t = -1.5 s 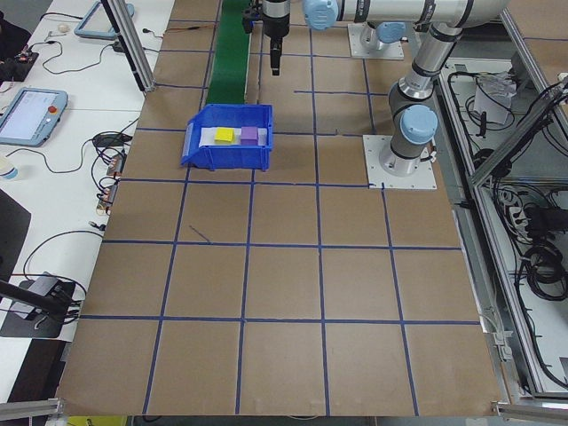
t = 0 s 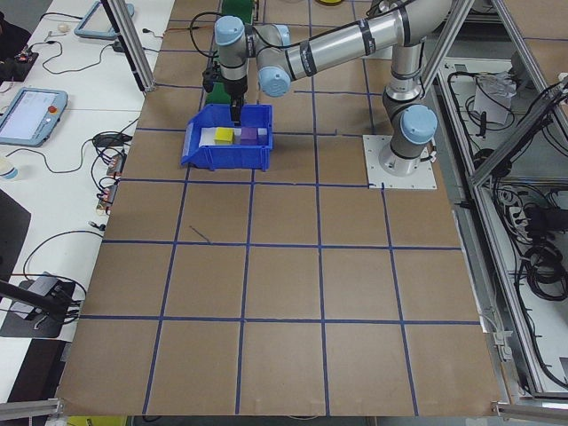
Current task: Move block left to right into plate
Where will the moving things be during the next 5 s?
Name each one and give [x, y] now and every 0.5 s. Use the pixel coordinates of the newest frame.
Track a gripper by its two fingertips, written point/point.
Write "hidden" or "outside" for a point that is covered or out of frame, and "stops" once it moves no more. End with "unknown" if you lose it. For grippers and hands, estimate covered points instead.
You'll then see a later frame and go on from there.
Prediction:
purple block: [249, 136] [249, 136] [249, 136] [240, 117] [227, 92] [220, 75] [228, 81] [230, 87] [231, 91] [231, 86] [232, 80]
robot's left gripper: [238, 124]/[240, 106] [243, 137]/[246, 119] [247, 145]/[248, 134] [241, 135]/[242, 128] [218, 87]/[220, 79] [212, 78]/[214, 70] [223, 84]/[225, 76] [227, 93]/[231, 75] [220, 92]/[224, 76] [215, 102]/[217, 84] [217, 126]/[221, 108]

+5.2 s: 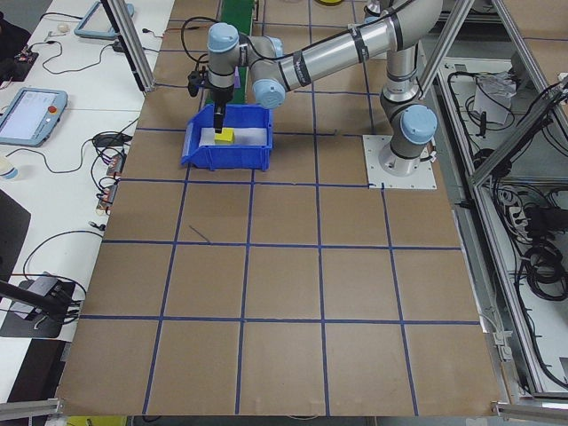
purple block: [232, 78] hidden hidden hidden [233, 54] hidden hidden hidden hidden hidden hidden
yellow block: [225, 136] [225, 136] [224, 135] [223, 135] [222, 134] [219, 125] [216, 109] [213, 92] [213, 87] [215, 89] [216, 83]
robot's left gripper: [218, 131]/[221, 113] [221, 136]/[221, 117] [220, 140]/[222, 121] [220, 147]/[223, 130] [223, 146]/[224, 140] [220, 119]/[221, 113] [213, 74]/[215, 69] [205, 85]/[209, 75] [215, 96]/[219, 80] [230, 84]/[234, 68] [268, 63]/[269, 48]

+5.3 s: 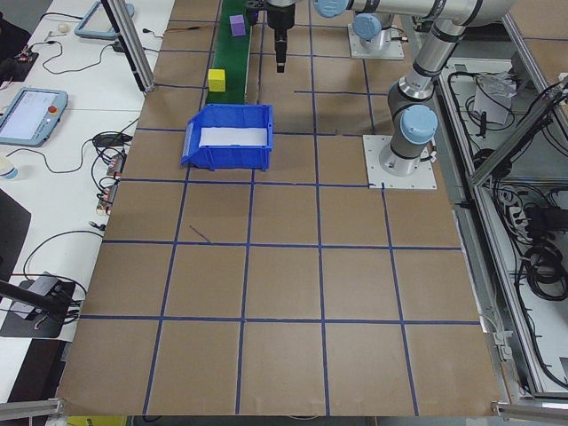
purple block: [237, 25] [237, 21] [238, 17] [238, 13] [239, 10] [239, 6] [240, 3] [240, 1] hidden hidden hidden
yellow block: [217, 80] [217, 74] [218, 69] [219, 65] [220, 60] [221, 56] [221, 51] [222, 46] [223, 42] [223, 37] [224, 33]
robot's left gripper: [280, 71]/[280, 55] [279, 82]/[281, 65] [271, 80]/[275, 62] stops
robot's right gripper: outside outside/[246, 1] outside/[241, 1] [239, 3]/[240, 4] [239, 3]/[240, 4] [240, 6]/[242, 6] [242, 8]/[242, 7] outside outside outside outside

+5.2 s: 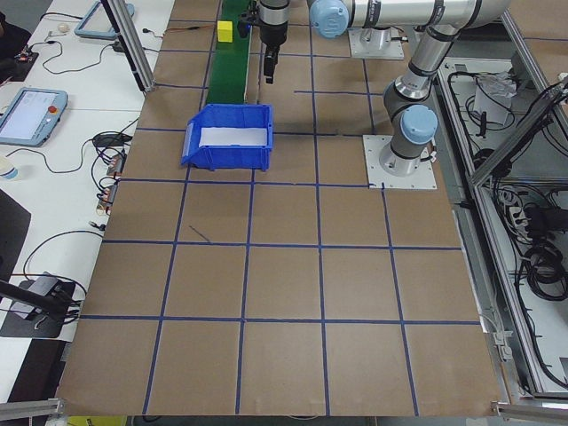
yellow block: [225, 31] [225, 27] [226, 23] [226, 19] [227, 15] [228, 11] [231, 6] [234, 1] hidden hidden hidden
robot's right gripper: outside outside outside outside [227, 4]/[231, 3] [227, 9]/[230, 8] [229, 12]/[230, 11] [239, 1]/outside outside outside outside

